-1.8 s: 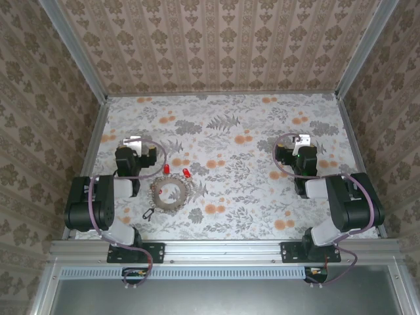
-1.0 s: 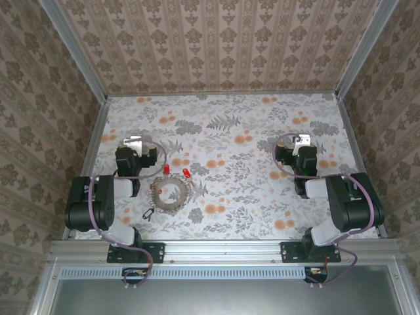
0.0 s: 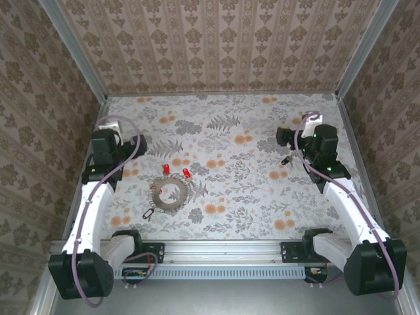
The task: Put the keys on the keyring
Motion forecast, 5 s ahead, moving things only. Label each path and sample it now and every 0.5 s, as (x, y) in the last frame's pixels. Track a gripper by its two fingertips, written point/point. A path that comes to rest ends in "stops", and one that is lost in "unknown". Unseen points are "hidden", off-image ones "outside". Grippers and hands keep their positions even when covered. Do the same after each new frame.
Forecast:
large metal keyring disc with tags: (169, 194) (169, 194) (169, 194) (169, 194) (169, 193) (182, 191) (188, 190) stops
robot's left gripper: (115, 146)/(139, 139) (143, 170)/(163, 163) (144, 171)/(163, 163) (142, 169)/(161, 163) (143, 170)/(160, 163) (146, 168)/(163, 163) (158, 162)/(174, 163) (162, 164)/(178, 169) (163, 163)/(176, 167) (168, 165)/(177, 168) (173, 165)/(180, 169)
robot's right gripper: (281, 127)/(305, 127) (214, 203)/(218, 180) (189, 209)/(188, 196) (184, 209)/(184, 197) (182, 204)/(182, 199) (204, 195)/(205, 193) (217, 190)/(219, 182) (217, 183)/(222, 177) (205, 184)/(209, 180) (205, 185)/(208, 182) (205, 183)/(206, 183)

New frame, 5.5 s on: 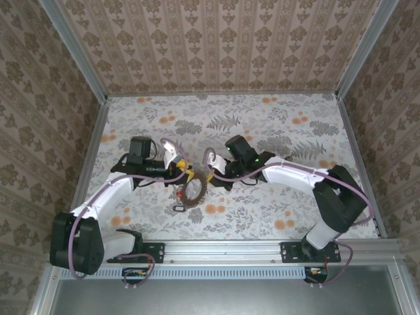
large metal keyring disc with tags: (193, 189) (208, 188) (212, 188) (212, 188) (213, 185) (215, 182) (216, 184) (218, 184) (219, 183) (222, 184) (223, 181)
robot's left gripper: (191, 167)/(193, 174) (199, 170)/(199, 181) (208, 170)/(208, 182) (209, 169)/(209, 176) (210, 172)/(210, 172) (210, 169)/(210, 169) (213, 168)/(213, 168) (216, 168)/(216, 168) (217, 172)/(217, 172) (218, 173)/(218, 173) (221, 167)/(221, 167)
robot's right gripper: (208, 182)/(208, 181) (211, 178)/(211, 178) (212, 176)/(212, 175) (211, 176)/(211, 176) (212, 174)/(212, 173) (217, 177)/(217, 168) (219, 174)/(219, 167) (219, 173)/(219, 166) (224, 170)/(224, 168) (225, 168)/(226, 163) (231, 174)/(232, 169)

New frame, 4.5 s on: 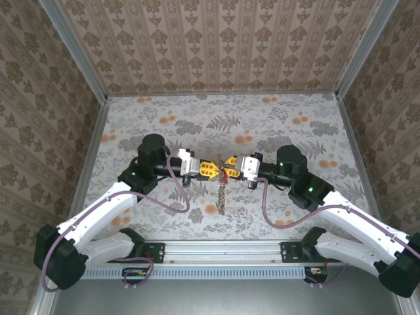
large metal keyring disc with tags: (222, 184) (223, 181) (223, 179) (223, 179) (222, 180) (224, 181) (225, 180) stops
robot's left gripper: (219, 173)/(219, 173) (221, 167)/(221, 167) (222, 166)/(222, 166) (222, 165)/(222, 165) (222, 166)/(222, 166) (223, 166)/(223, 166) (223, 166)/(223, 166) (225, 165)/(225, 165) stops
robot's right gripper: (225, 168)/(226, 163) (231, 174)/(232, 169) (226, 171)/(228, 165) (225, 170)/(226, 163) (225, 170)/(226, 164) (226, 168)/(227, 163) stops

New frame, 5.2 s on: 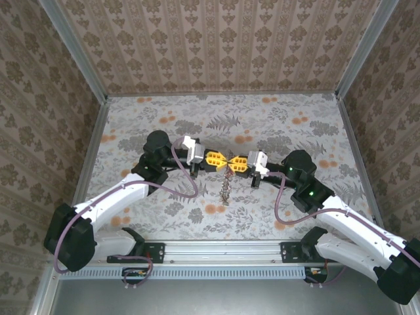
large metal keyring disc with tags: (227, 177) (227, 182) (231, 184) (232, 185) (230, 186) (228, 185) (229, 186) (230, 186) (232, 185) stops
robot's left gripper: (227, 163)/(227, 163) (225, 163)/(224, 172) (224, 165)/(223, 174) (228, 167)/(227, 176) (228, 173)/(228, 173) (227, 174)/(227, 174) (228, 171)/(228, 171) (228, 172)/(228, 172) (228, 171)/(228, 171) (224, 167)/(224, 173) (226, 165)/(226, 172)
robot's right gripper: (229, 164)/(229, 163) (231, 170)/(231, 170) (232, 174)/(233, 173) (232, 174)/(232, 173) (231, 173)/(231, 172) (231, 178)/(232, 172) (230, 176)/(231, 171) (229, 174)/(230, 170) (229, 171)/(229, 171) stops

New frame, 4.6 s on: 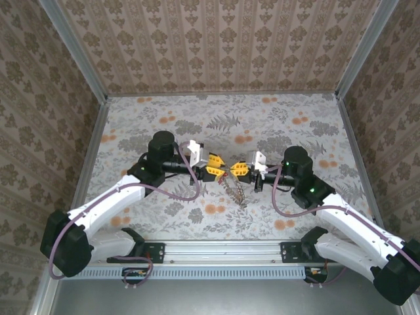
large metal keyring disc with tags: (234, 184) (233, 183) (232, 182) (231, 181) (229, 181) (227, 182) (227, 182) (227, 183) (225, 184) (223, 180) (219, 176)
robot's left gripper: (224, 166)/(224, 172) (226, 166)/(226, 172) (227, 167)/(227, 171) (228, 167)/(228, 172) (228, 167)/(228, 172) (228, 168)/(228, 168) (228, 167)/(228, 167) (225, 172)/(225, 172) (225, 172)/(225, 172) (219, 166)/(219, 166) (216, 166)/(216, 166)
robot's right gripper: (231, 171)/(231, 170) (231, 169)/(231, 169) (231, 169)/(231, 168) (231, 168)/(231, 167) (231, 168)/(231, 167) (231, 168)/(231, 167) (232, 173)/(236, 162) (240, 180)/(245, 166) (248, 177)/(256, 165) (287, 147)/(300, 147) (288, 158)/(296, 159)

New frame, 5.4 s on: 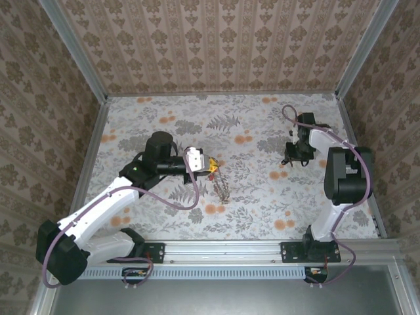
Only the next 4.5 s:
key with black tag: (287, 161) (287, 161) (285, 157) (279, 154) (266, 164) (239, 167) (228, 170) (226, 169) (224, 166) (224, 165)
robot's right gripper: (289, 159)/(295, 159) (290, 158)/(295, 158) (292, 158)/(293, 158) (280, 152)/(281, 152) (263, 161)/(263, 161) (241, 163)/(242, 162) (228, 168)/(229, 167) (224, 166)/(225, 166) stops

